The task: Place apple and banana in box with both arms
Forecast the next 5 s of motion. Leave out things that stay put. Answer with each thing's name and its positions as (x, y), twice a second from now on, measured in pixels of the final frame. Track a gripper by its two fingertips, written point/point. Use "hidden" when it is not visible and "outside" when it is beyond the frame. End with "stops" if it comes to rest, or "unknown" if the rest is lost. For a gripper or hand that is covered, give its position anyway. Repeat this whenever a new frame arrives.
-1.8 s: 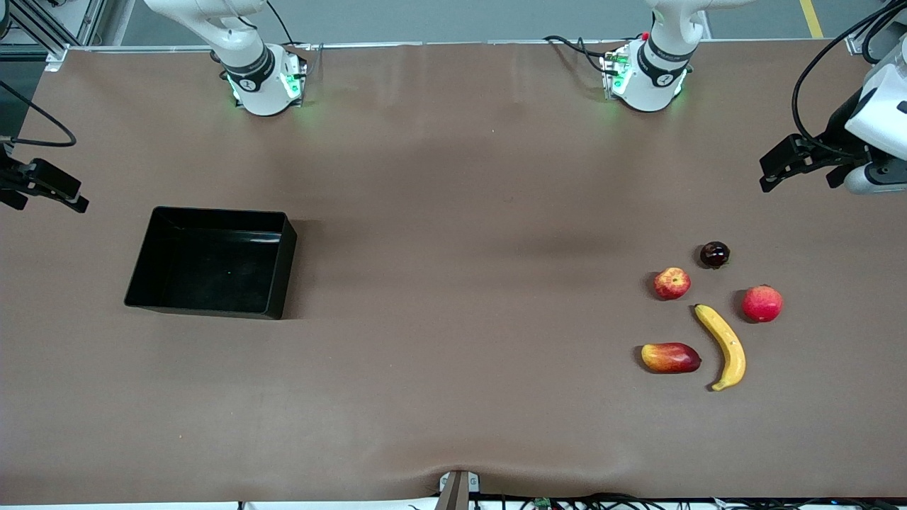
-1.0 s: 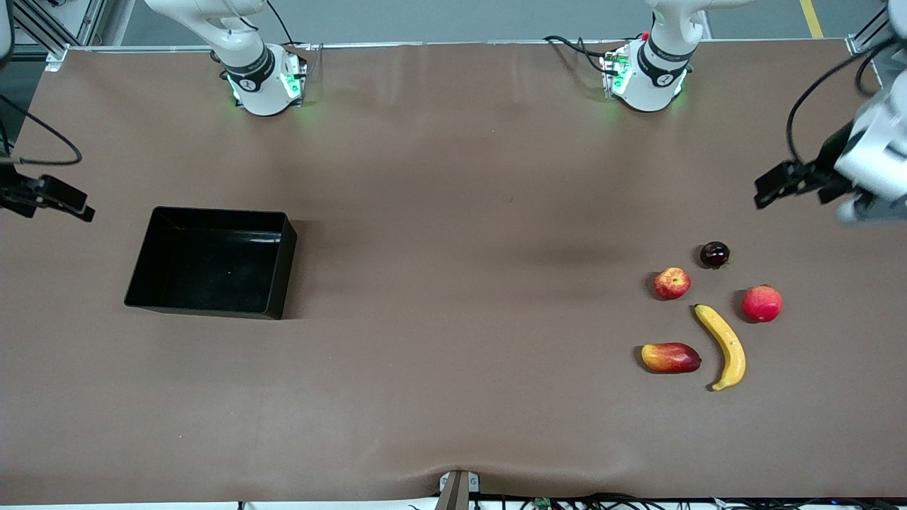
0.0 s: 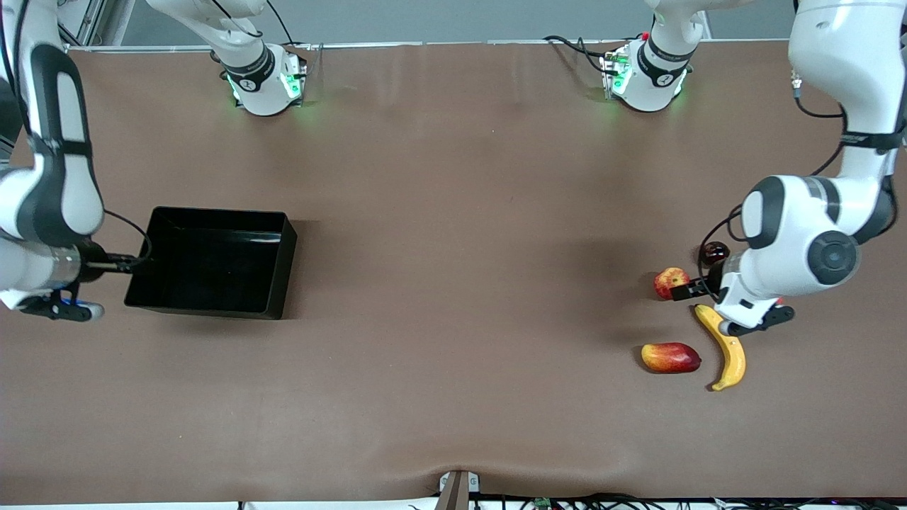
black box: (211, 262) (212, 262) (212, 261) (213, 261) (260, 251) (316, 244) (409, 251) (469, 266) (494, 269) stops
red-yellow apple: (672, 283) (676, 285) (680, 286) (685, 288) (702, 285) (716, 284) (716, 287) (711, 287) (710, 285) (687, 280) (627, 261)
robot's left gripper: (674, 293)/(712, 281) (657, 288)/(690, 273) (655, 289)/(682, 277) (671, 293)/(694, 281) (691, 288)/(718, 275) (706, 292)/(733, 278) (700, 296)/(727, 280) (695, 296)/(722, 279) (693, 293)/(720, 277) (665, 287)/(694, 273) (611, 265)/(644, 257)
robot's right gripper: (114, 258)/(156, 265) (97, 271)/(135, 275) (130, 265)/(146, 267) (142, 265)/(144, 265) (172, 254)/(174, 253) (242, 256)/(245, 255) (339, 256)/(341, 256) (397, 264)/(399, 264) (424, 270)/(427, 270) (403, 265)/(426, 266) (300, 254)/(340, 258)

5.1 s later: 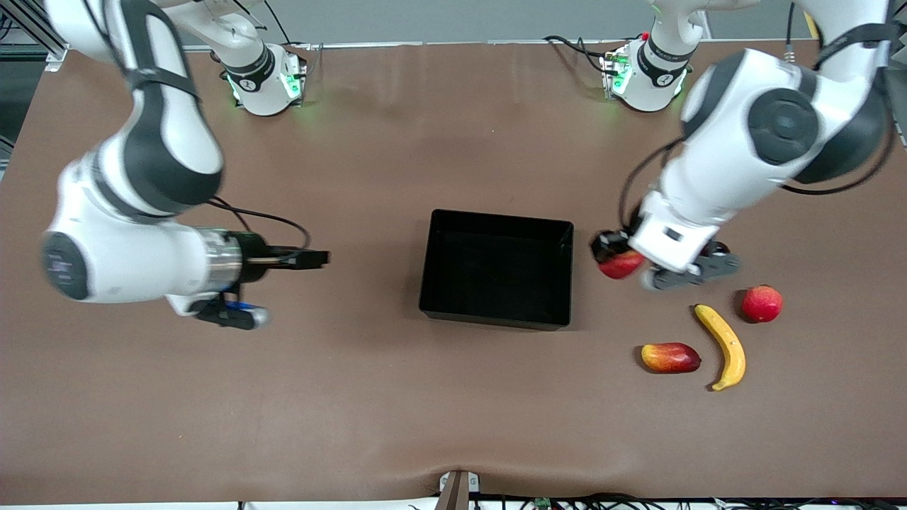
red-yellow apple: (618, 258) hidden hidden hidden (523, 251) stops
robot's left gripper: (602, 261)/(636, 253) (520, 245)/(551, 240) (503, 251)/(529, 247) (506, 250)/(531, 246) (521, 266)/(562, 256) (654, 319)/(700, 310) (701, 347)/(742, 339) (716, 352)/(754, 345) (724, 355)/(756, 351) (724, 353)/(739, 351) (718, 344)/(735, 343)
robot's right gripper: (290, 252)/(330, 257) (180, 230)/(220, 241) (53, 225)/(108, 229) (48, 230)/(104, 228) (12, 216)/(72, 215) (7, 200)/(67, 199) (9, 193)/(70, 193) (12, 187)/(72, 186) stops

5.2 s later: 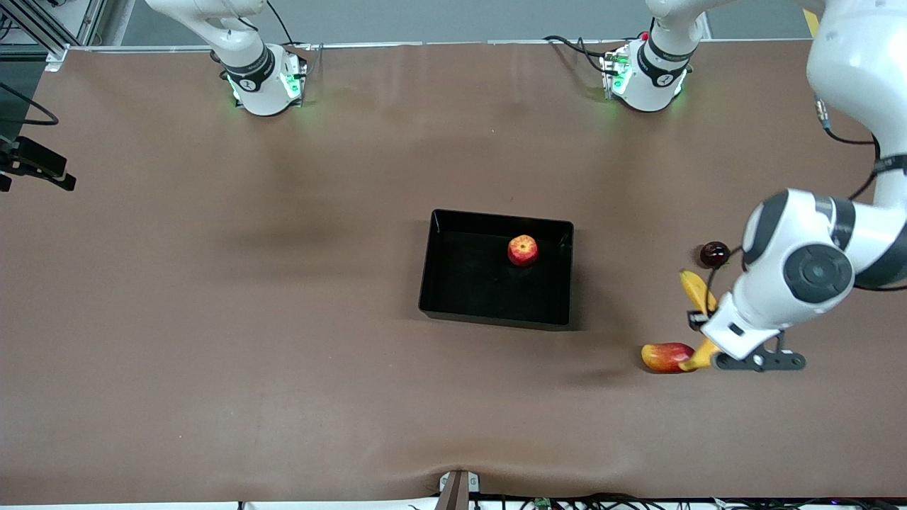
yellow banana: (703, 320) (586, 276) (489, 238) (464, 242) (466, 253) (470, 256) stops
robot's left gripper: (703, 328)/(721, 328) (590, 284)/(608, 283) (489, 247)/(506, 247) (458, 248)/(473, 248) (470, 261)/(484, 260) (469, 257)/(482, 257) (468, 264)/(491, 264) (535, 281)/(583, 271) (677, 246)/(737, 234) (720, 206)/(785, 197) (750, 187)/(814, 180)

